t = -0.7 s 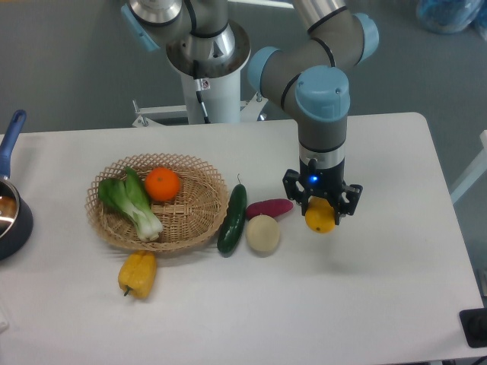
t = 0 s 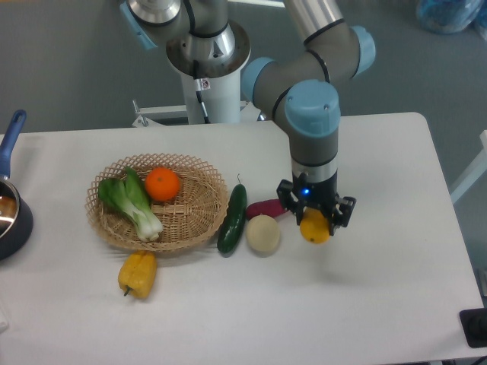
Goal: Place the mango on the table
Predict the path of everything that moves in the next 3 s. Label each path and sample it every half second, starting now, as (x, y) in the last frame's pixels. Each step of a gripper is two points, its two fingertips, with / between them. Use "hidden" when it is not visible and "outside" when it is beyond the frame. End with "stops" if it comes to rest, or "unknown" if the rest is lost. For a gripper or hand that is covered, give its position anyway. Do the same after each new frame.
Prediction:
yellow mango: (315, 224) (290, 251) (266, 279) (241, 307) stops
black robot gripper: (299, 223)/(332, 233) (271, 249)/(307, 261) (243, 276)/(283, 288) (215, 302)/(259, 316) (261, 271)/(308, 283) (300, 237)/(347, 248) (315, 189)/(356, 206)

